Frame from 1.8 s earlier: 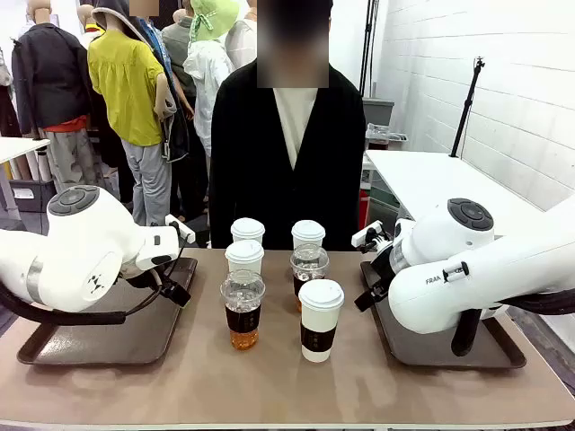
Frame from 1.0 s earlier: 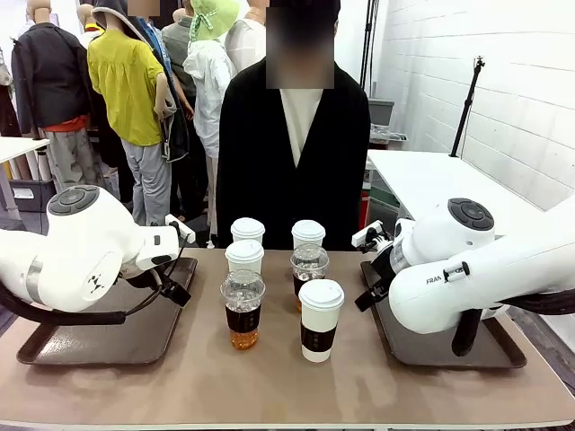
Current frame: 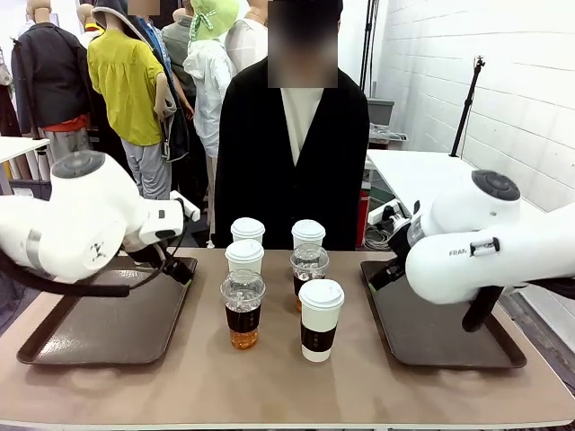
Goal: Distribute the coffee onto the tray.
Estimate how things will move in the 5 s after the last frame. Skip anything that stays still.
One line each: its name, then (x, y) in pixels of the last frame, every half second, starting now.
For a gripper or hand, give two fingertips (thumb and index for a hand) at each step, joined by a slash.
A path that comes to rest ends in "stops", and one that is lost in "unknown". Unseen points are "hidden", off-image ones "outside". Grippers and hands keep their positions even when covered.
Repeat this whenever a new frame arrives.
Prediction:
white lidded paper cup: (245, 274) (245, 274) (245, 274) (245, 274) (245, 274) (245, 274) (245, 274) (244, 271) (240, 262) (177, 252) (123, 246)
hand on the left: outside outside outside outside outside outside outside (262, 236)/(235, 256) (257, 230)/(231, 251) (192, 221)/(166, 234) (136, 217)/(109, 224)
robot's left gripper: (186, 285)/(159, 266) (187, 256)/(160, 236) (184, 246)/(156, 226) (176, 234)/(153, 216) (168, 228)/(150, 210) (170, 219)/(151, 202) stops
robot's right gripper: (400, 271)/(373, 287) (410, 247)/(383, 264) (415, 232)/(389, 250) (416, 229)/(394, 246) (415, 219)/(398, 234) (413, 220)/(396, 234) (415, 219)/(398, 233) (415, 219)/(398, 233) (415, 219)/(398, 233) (412, 218)/(395, 233) (393, 223)/(385, 242)

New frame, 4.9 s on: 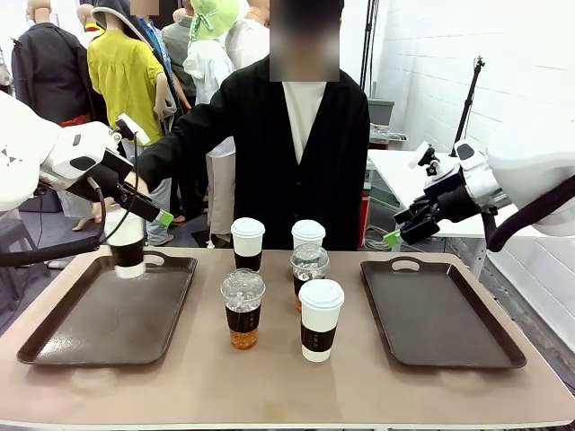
white lidded paper cup: (127, 243) (109, 257) (92, 271) stops
hand on the left: (139, 214)/(113, 221) (124, 230)/(93, 234) (110, 246)/(72, 248) (146, 216)/(117, 224) (182, 186)/(162, 200) (215, 223)/(203, 227) outside outside outside outside (224, 250)/(216, 251)
hand on the right: outside outside outside outside outside outside outside (356, 223)/(363, 228) (354, 189)/(366, 194) (339, 202)/(353, 212) (312, 262)/(325, 286)
robot's right gripper: (396, 221)/(386, 240) (393, 232)/(391, 251) (405, 252)/(407, 275) (404, 260)/(404, 283) (404, 261)/(404, 284) (404, 257)/(405, 279) (399, 252)/(400, 274) (388, 257)/(393, 277) (379, 261)/(386, 280) (366, 259)/(372, 278) (347, 259)/(350, 277)

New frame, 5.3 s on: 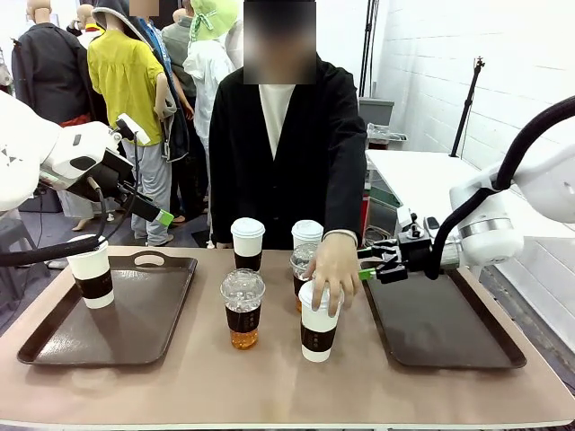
white lidded paper cup: (319, 320) (324, 314) (334, 236) (278, 155) (235, 169) (156, 207) (113, 237) (105, 247) stops
hand on the left: (227, 249)/(221, 251) (226, 242)/(220, 248) (237, 180)/(225, 189) (268, 128)/(277, 146) (218, 144)/(229, 163) (171, 186)/(132, 186) (131, 223)/(85, 213) (138, 239)/(97, 224) (175, 240)/(146, 230) (216, 246)/(202, 244) outside
hand on the right: (305, 276)/(315, 308) (312, 270)/(321, 302) (323, 189)/(328, 208) (277, 117)/(264, 127) (279, 134)/(265, 134) (318, 209)/(325, 216) (338, 247)/(346, 250) (344, 249)/(351, 252) (349, 250)/(356, 254) outside outside
robot's right gripper: (359, 256)/(361, 273) (379, 255)/(380, 272) (381, 256)/(382, 273) (381, 256)/(382, 273) (381, 256)/(382, 273) (372, 258)/(373, 275) (351, 266)/(354, 284) (346, 265)/(349, 283) (346, 265)/(349, 283) (337, 271)/(340, 289) (323, 270)/(327, 287)

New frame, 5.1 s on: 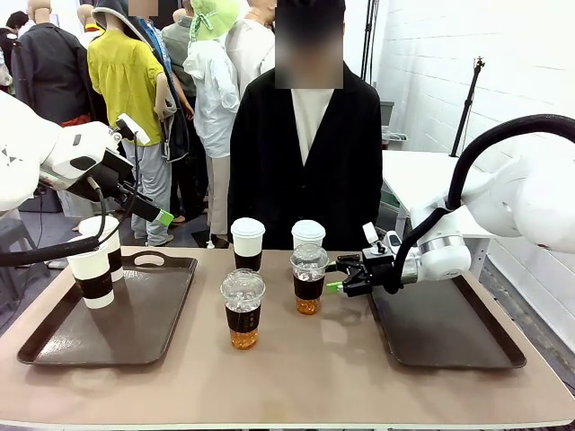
white lidded paper cup: (307, 251) (307, 251) (307, 251) (307, 251) (307, 251) (307, 250) (310, 215) (291, 192) (252, 190) (201, 206) (171, 233)
clear plastic iced coffee cup: (309, 279) (309, 279) (309, 279) (309, 279) (308, 279) (312, 278) (334, 267) (357, 266) (382, 268) (398, 273) (400, 275)
hand on the left: outside outside (233, 240)/(225, 248) (269, 215)/(254, 228) (274, 218)/(267, 225) (272, 221)/(263, 227) (281, 207)/(278, 224) (283, 178)/(285, 190) (246, 177)/(249, 193) (197, 191)/(192, 208) (180, 223)/(157, 231)
hand on the right: outside outside (339, 250)/(345, 253) (334, 249)/(341, 252) (314, 220)/(324, 242) (301, 235)/(323, 245) (300, 207)/(317, 221) (289, 187)/(296, 197) (288, 194)/(286, 204) (304, 217)/(306, 225) (322, 233)/(326, 239)
robot's right gripper: (322, 270)/(326, 288) (315, 273)/(320, 290) (306, 277)/(312, 294) (300, 277)/(305, 293) (298, 278)/(302, 290) (301, 278)/(305, 287) (323, 267)/(327, 275) (346, 266)/(350, 275) (374, 268)/(379, 277) (389, 273)/(394, 283) (390, 275)/(395, 285)

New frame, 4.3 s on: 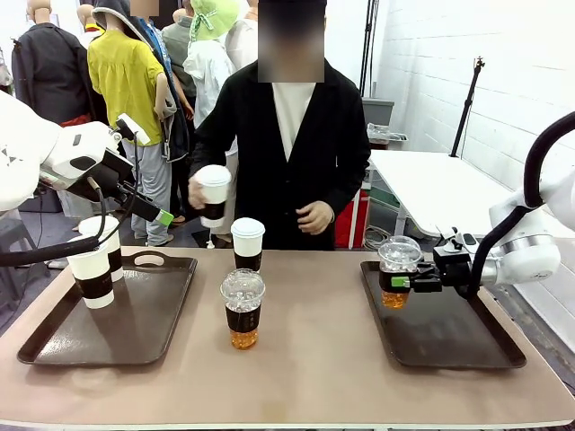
white lidded paper cup: (213, 196) (183, 222) (153, 249) (141, 260) stops
hand on the left: (204, 179)/(206, 199) (187, 210)/(171, 222) (169, 242)/(136, 245) (173, 241)/(144, 235) (220, 237)/(211, 238) outside outside outside outside (242, 224)/(228, 243) (248, 229)/(231, 246)
hand on the right: (297, 211)/(298, 220) (315, 227)/(318, 233) (332, 242)/(338, 247) (341, 250)/(347, 254) outside outside outside outside outside outside outside
robot's right gripper: (386, 272)/(390, 282) (391, 274)/(395, 284) (390, 276)/(395, 286) (392, 275)/(401, 289) (400, 277)/(407, 291) (415, 281)/(422, 295) (421, 284)/(428, 297) (420, 284)/(427, 297) (425, 288)/(432, 302) (422, 301)/(431, 318) (410, 311)/(423, 331)

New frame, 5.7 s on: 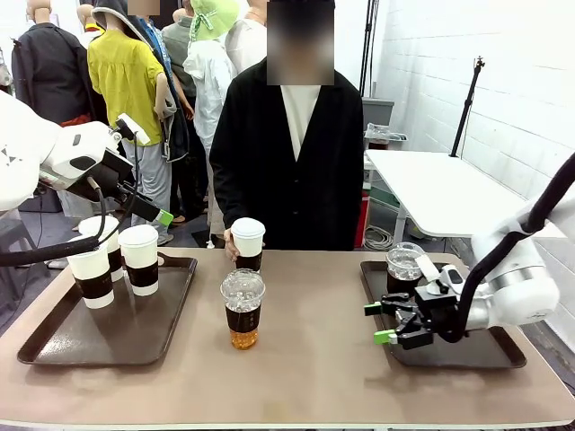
white lidded paper cup: (248, 248) (246, 236) (219, 221) (159, 225) (151, 242) stops
hand on the left: (263, 242)/(236, 253) (257, 225)/(238, 239) (230, 208)/(207, 224) (173, 222)/(147, 218) (167, 239)/(144, 232) (167, 242)/(148, 235) (199, 239)/(187, 234) (252, 242)/(243, 246) (243, 251)/(236, 253) outside outside
robot's right gripper: (365, 313)/(375, 337) (332, 308)/(335, 331) (320, 305)/(323, 328) (322, 305)/(324, 328) (306, 301)/(305, 324) (279, 302)/(278, 325) (265, 298)/(263, 321) (257, 301)/(255, 323) (249, 301)/(248, 323) (239, 302)/(238, 324) (231, 305)/(230, 326)

